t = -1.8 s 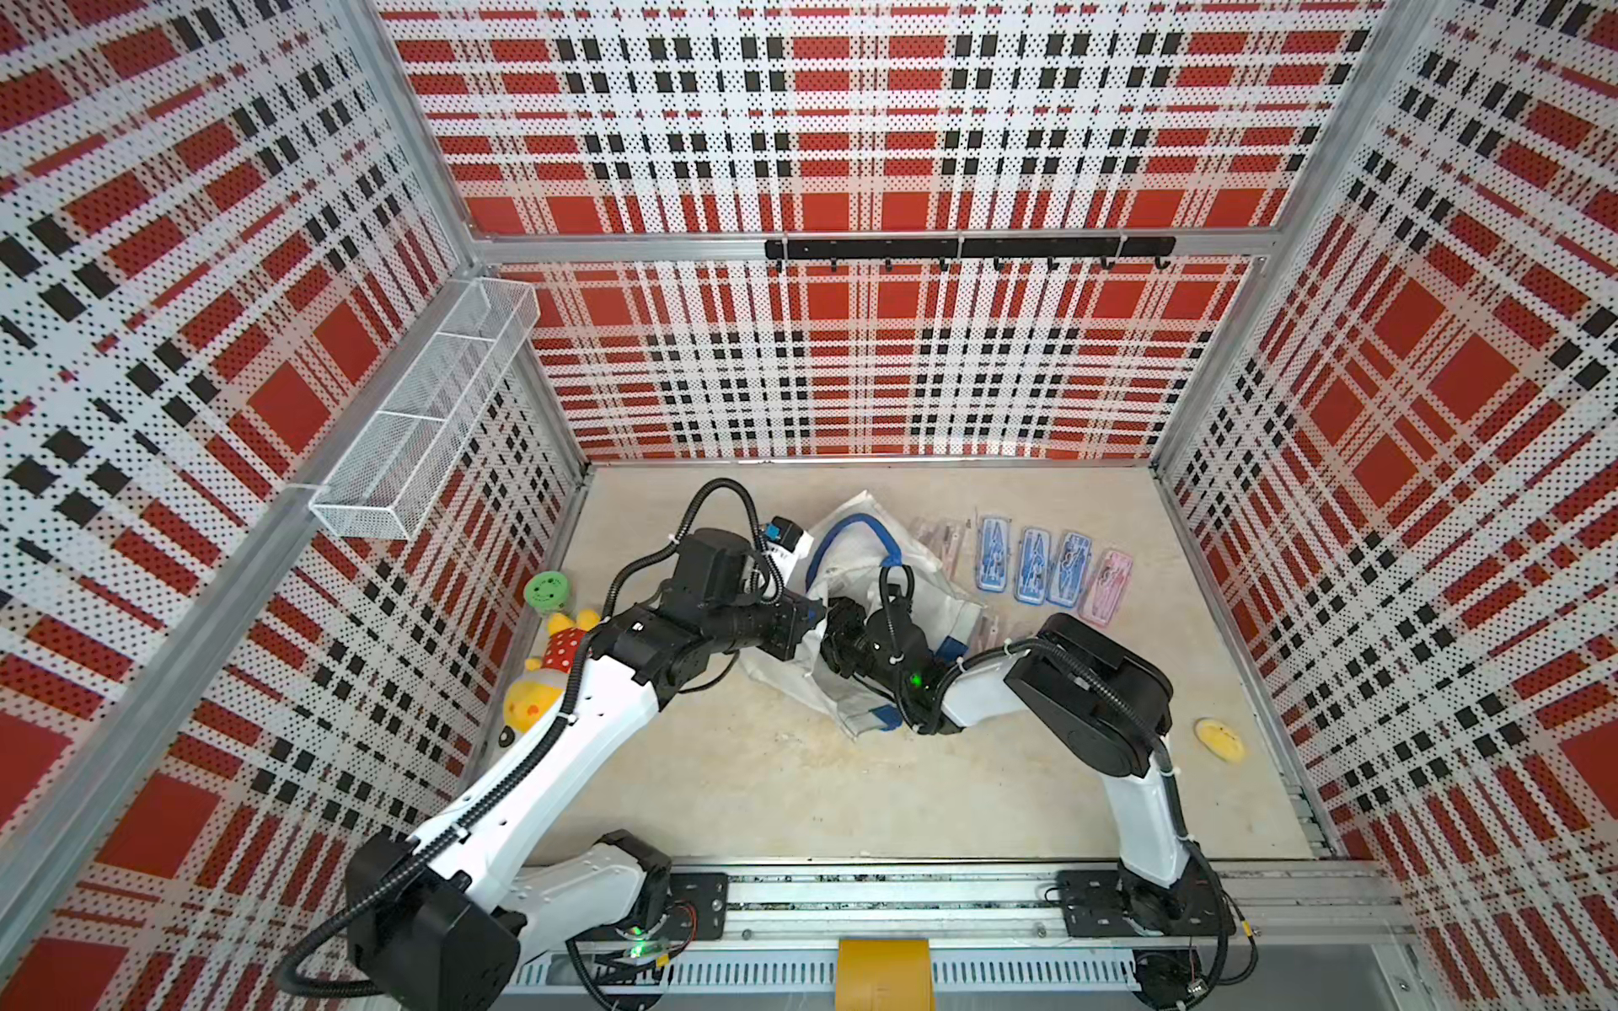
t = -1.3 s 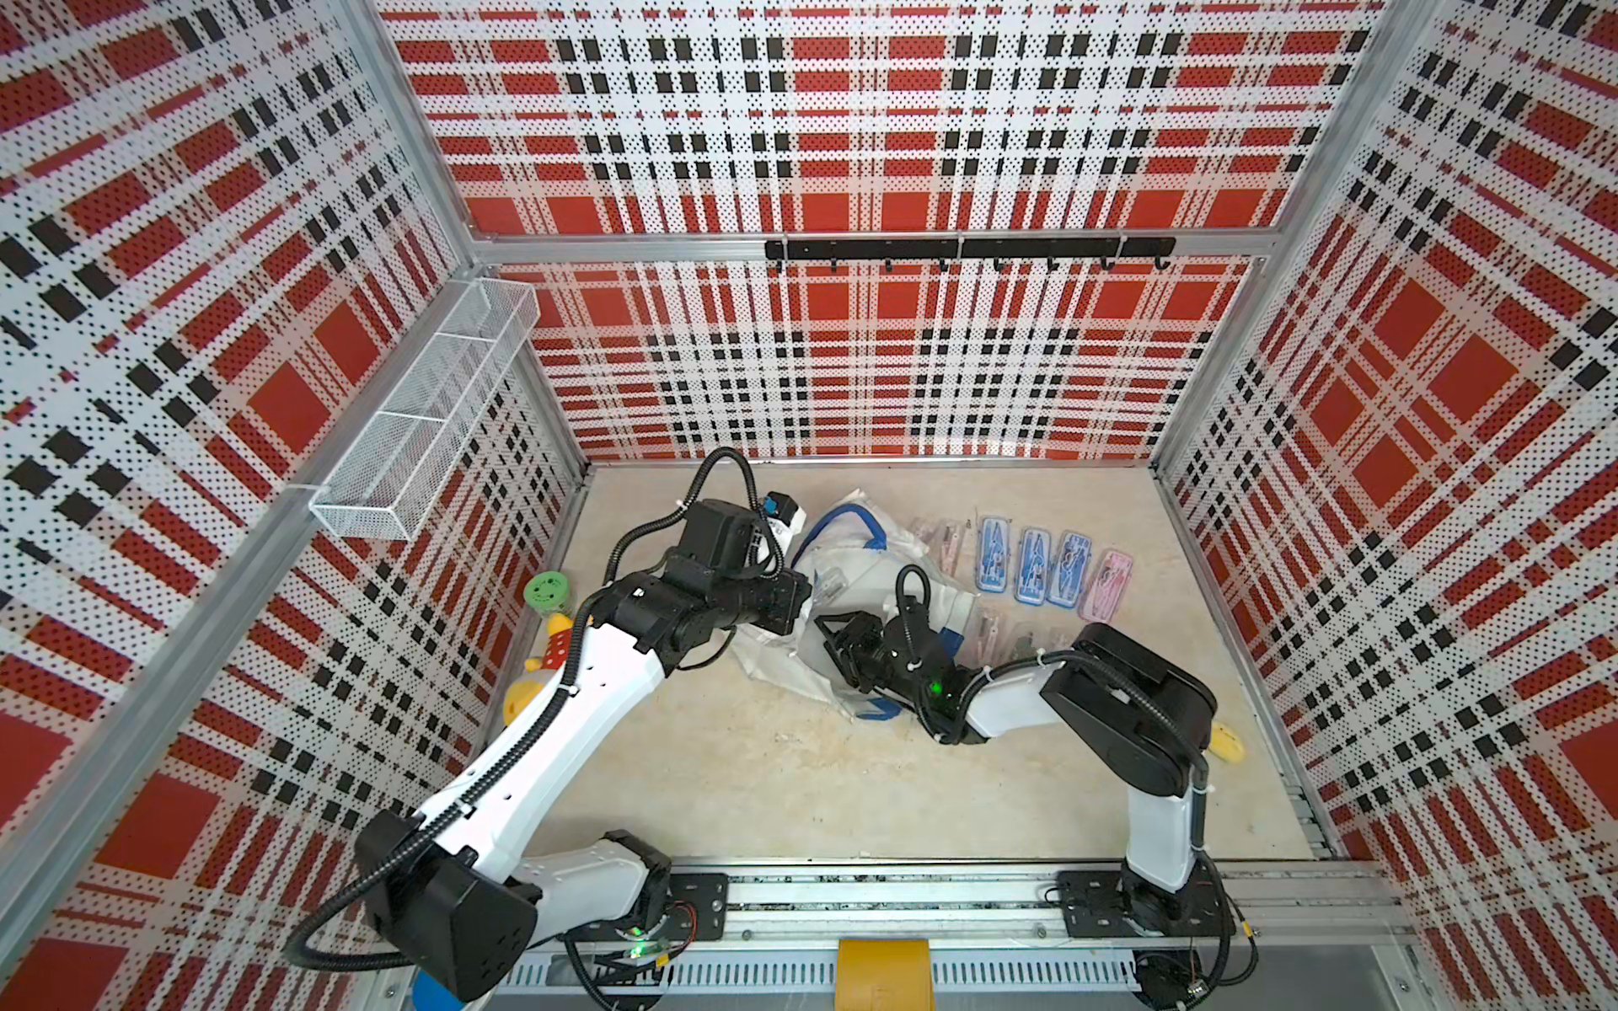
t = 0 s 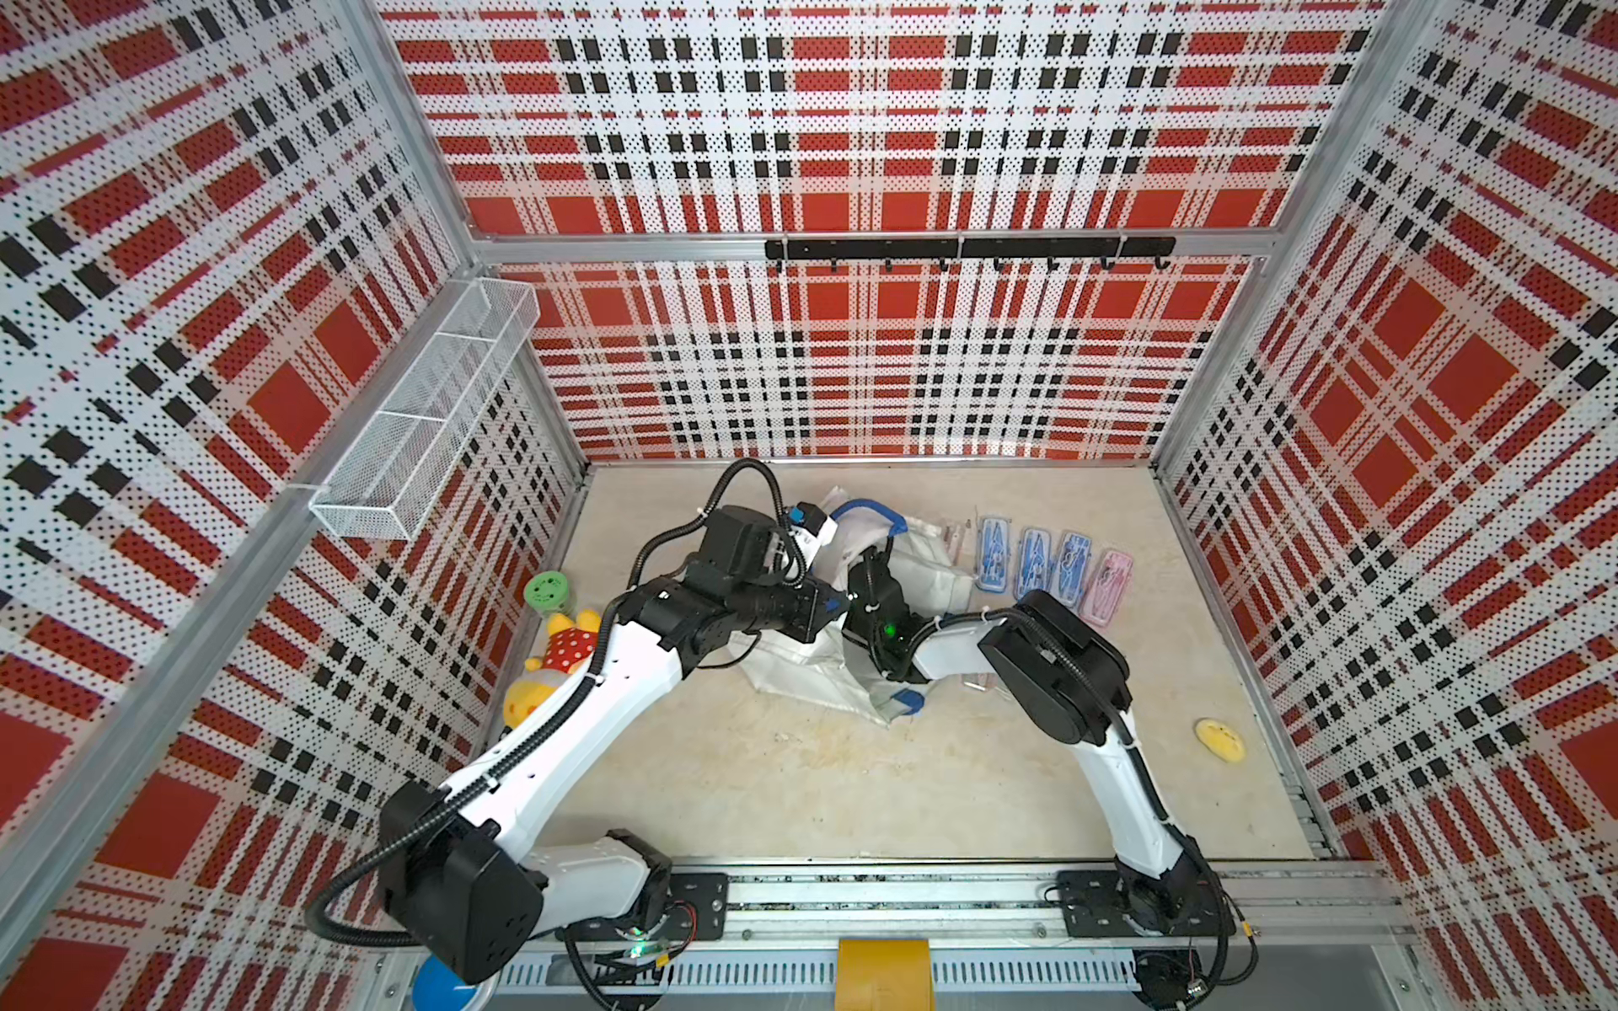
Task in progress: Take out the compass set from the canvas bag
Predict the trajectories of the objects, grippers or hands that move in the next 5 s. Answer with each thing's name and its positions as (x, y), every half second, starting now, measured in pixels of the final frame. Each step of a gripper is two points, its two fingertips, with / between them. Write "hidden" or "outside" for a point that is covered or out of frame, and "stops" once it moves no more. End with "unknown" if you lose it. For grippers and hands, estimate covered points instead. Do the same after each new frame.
white canvas bag with blue handles: (852, 609) (847, 604) (834, 592) (822, 585) (821, 584) (825, 584) (827, 584) (830, 585) (840, 593) (849, 605) (846, 619)
solid blue compass case: hidden hidden (801, 581) (811, 580) (854, 576) (925, 613) (974, 715) (986, 775) stops
robot's left gripper: (844, 604)/(847, 605) (817, 582)/(820, 582) (793, 575)/(797, 575) (766, 564)/(770, 564) (768, 568)/(771, 568) (773, 570)/(777, 570) (773, 569)/(776, 569) (773, 569)/(777, 569) (782, 574)/(786, 574) (800, 582)/(803, 583) (816, 589)/(819, 590)
robot's right gripper: (784, 557)/(790, 584) (792, 548)/(797, 567) (801, 553)/(806, 573) (818, 546)/(824, 566) (865, 532)/(878, 551) (941, 533)/(957, 552) (977, 676)/(1000, 694) (981, 729)/(1005, 747) (981, 727)/(1015, 752) (935, 660)/(955, 666) (837, 668)/(852, 671)

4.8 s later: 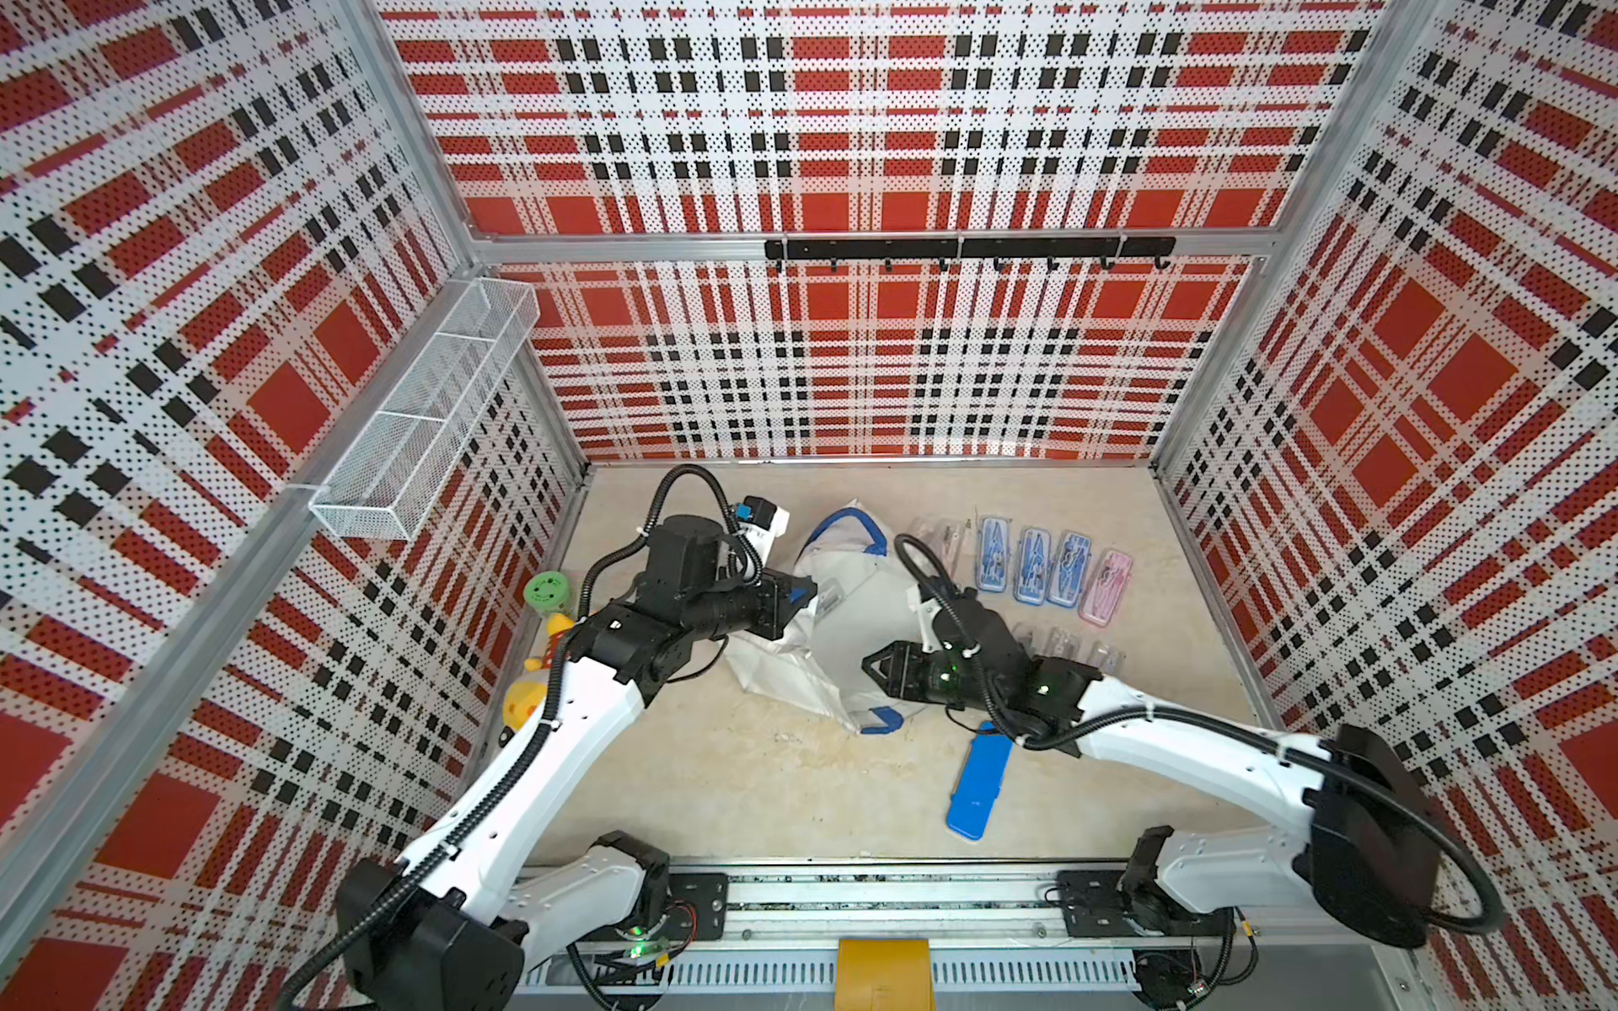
white canvas bag with blue handles: (839, 617) (854, 624) (862, 634) (865, 642) (865, 622) (863, 618) (849, 613) (823, 608) (804, 599) (787, 578) (757, 577)
clear compass case: hidden hidden hidden hidden hidden hidden hidden hidden (844, 611) (918, 604) (936, 722)
robot's left gripper: (810, 587)/(813, 588) (822, 591)/(826, 592) (832, 600)/(835, 601) (841, 615)/(844, 617) (830, 615)/(833, 616) (829, 613)/(832, 614) (806, 586)/(809, 586) (786, 571)/(789, 570) (764, 565)/(766, 563) (730, 559)/(731, 557) (710, 569)/(711, 566)
robot's right gripper: (863, 664)/(878, 667) (813, 660)/(828, 669) (813, 616)/(833, 648) (820, 598)/(830, 631) (816, 556)/(820, 585) (807, 560)/(810, 580) (794, 573)/(800, 592) (795, 601)/(807, 619) (840, 592)/(857, 605) (903, 595)/(925, 603) (918, 725)/(943, 736)

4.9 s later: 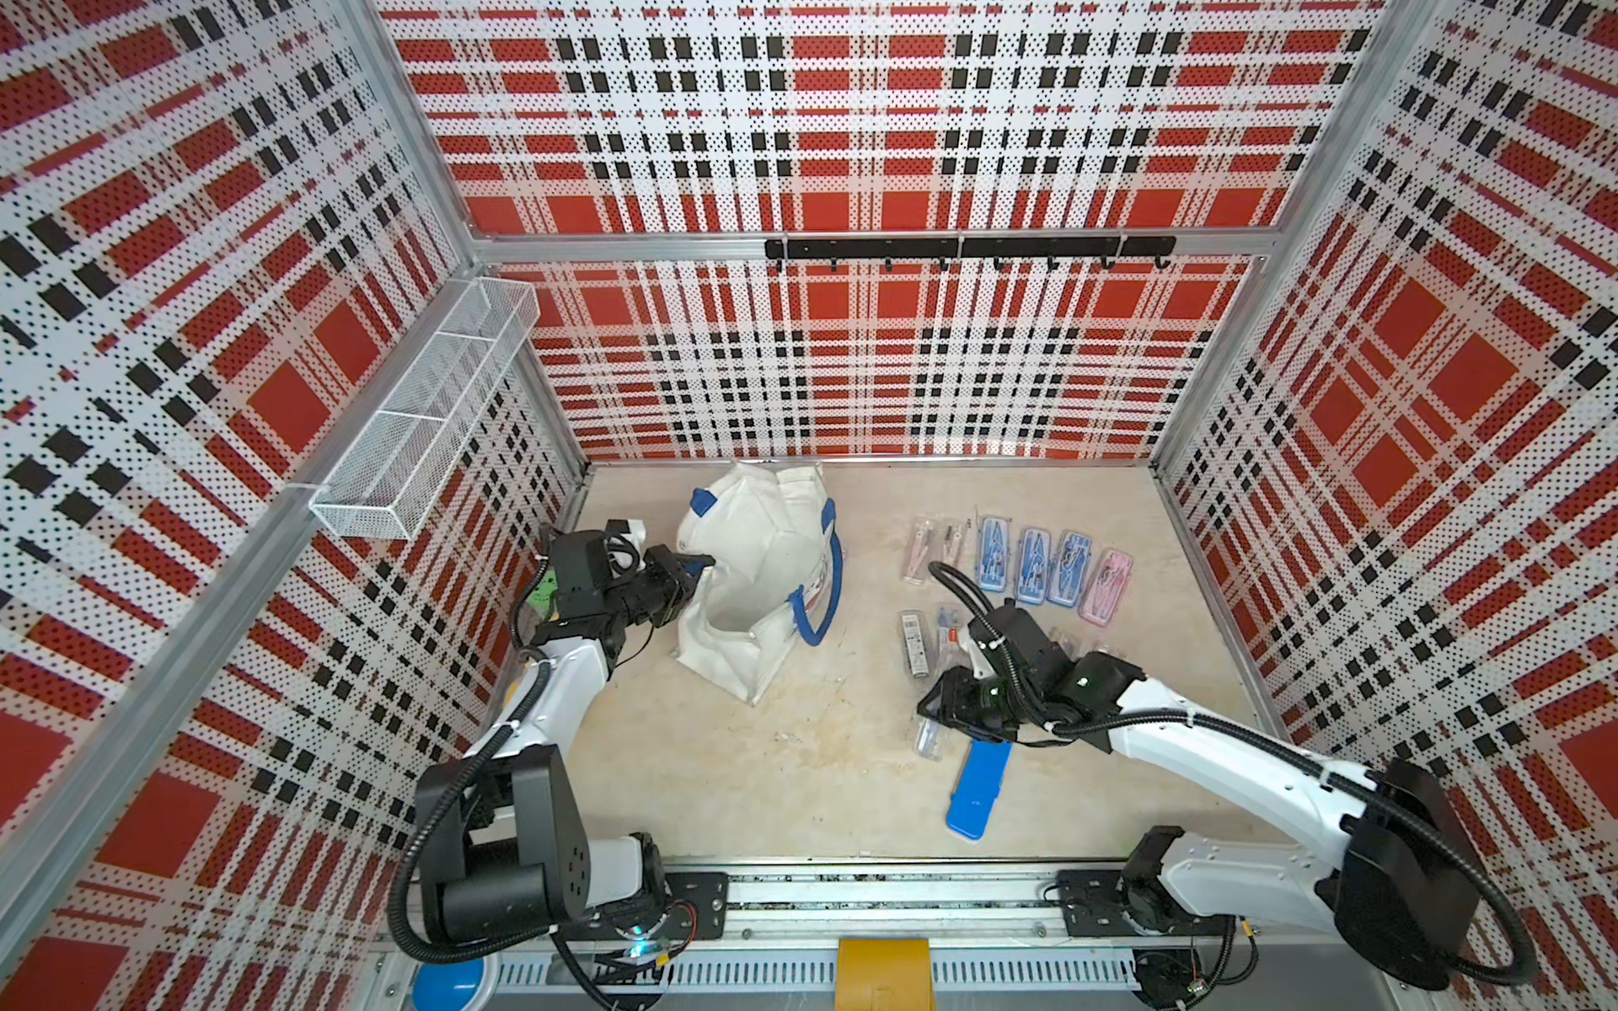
white canvas bag with blue handles: (759, 576) (751, 579) (753, 581) (755, 579) (766, 580) (779, 581) (822, 578) stops
clear compass case: (938, 715) (928, 751) stops
robot's left gripper: (710, 566)/(711, 563) (712, 587)/(713, 584) (716, 585)/(717, 582) (724, 581)/(726, 579) (736, 588)/(738, 585) (742, 577)/(744, 574) (796, 590)/(798, 588) (784, 564)/(787, 562) (735, 585)/(781, 557) (607, 542)/(673, 519) (587, 645)/(654, 622)
robot's right gripper: (919, 709)/(944, 719) (911, 746)/(935, 760) (911, 753)/(951, 781) (871, 603)/(906, 617) (802, 558)/(833, 566) (820, 555)/(822, 555) (894, 536)/(895, 536) (884, 538)/(885, 539) (871, 531)/(913, 552) (1007, 504)/(1070, 517) (1078, 588)/(1144, 607)

